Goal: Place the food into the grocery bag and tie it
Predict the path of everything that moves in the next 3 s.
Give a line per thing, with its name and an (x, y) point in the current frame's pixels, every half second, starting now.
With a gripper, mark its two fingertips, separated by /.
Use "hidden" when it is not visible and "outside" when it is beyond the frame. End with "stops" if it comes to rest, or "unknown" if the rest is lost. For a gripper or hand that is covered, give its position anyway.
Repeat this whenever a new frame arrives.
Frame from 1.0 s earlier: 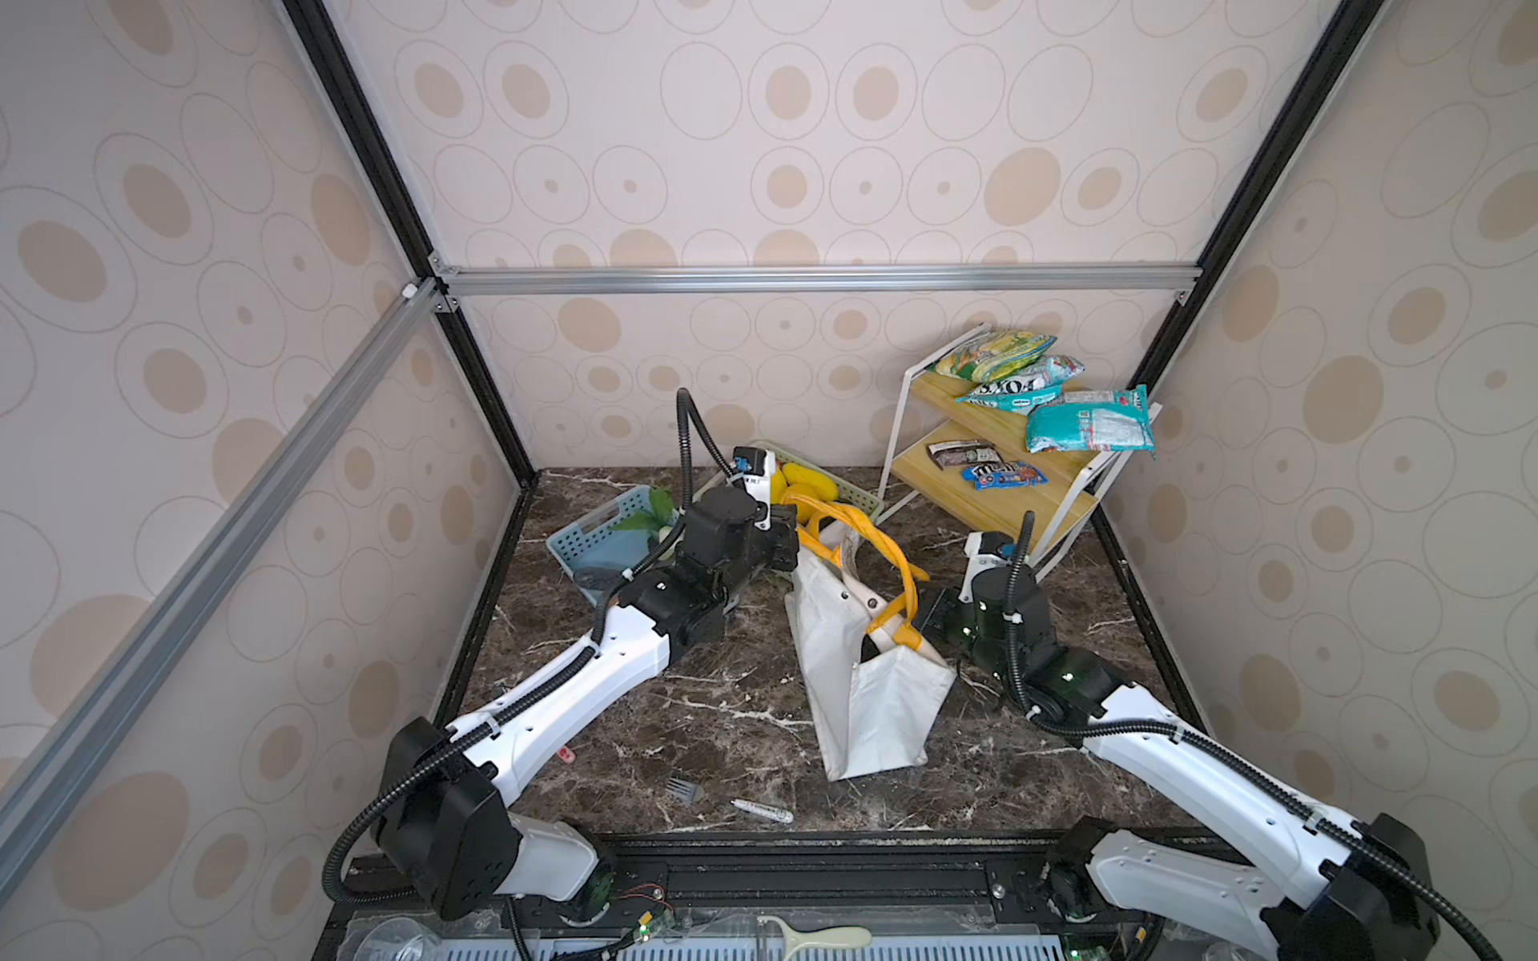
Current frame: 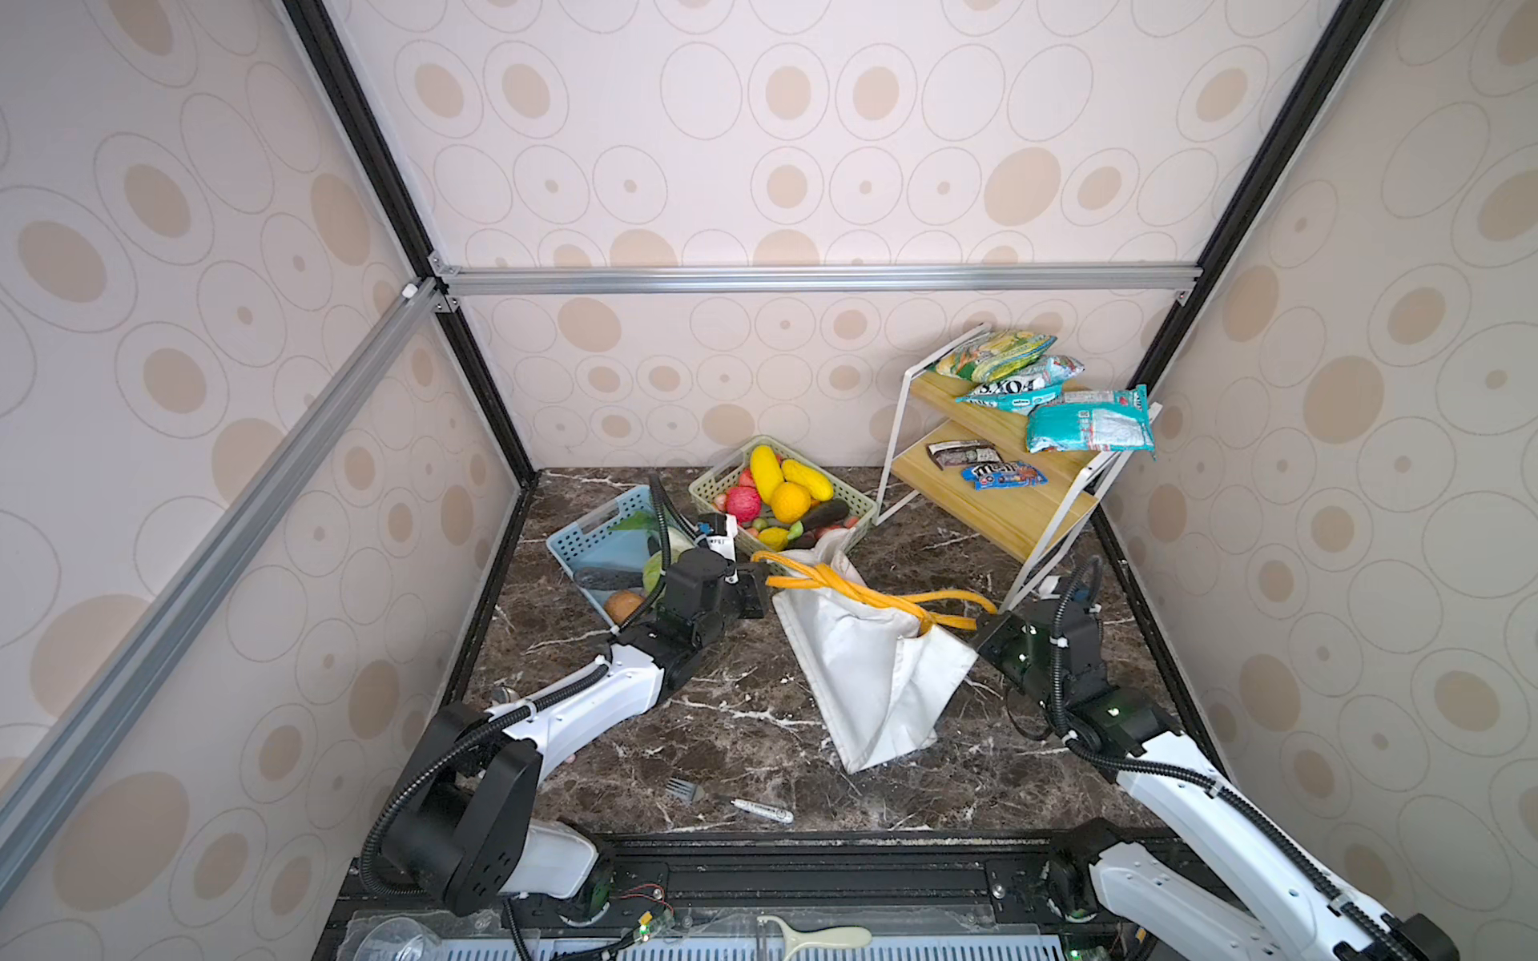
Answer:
left gripper: (769, 572)/(769, 586) (779, 570)/(779, 586) (776, 559)/(776, 583) (739, 542)/(739, 569) (684, 523)/(684, 547) (635, 607)/(660, 617) (632, 617)/(658, 627)
right gripper: (976, 622)/(968, 637) (993, 620)/(985, 636) (1004, 610)/(994, 633) (1014, 605)/(1004, 630) (1028, 603)/(1016, 627) (1015, 623)/(1003, 649) (1007, 625)/(1000, 649)

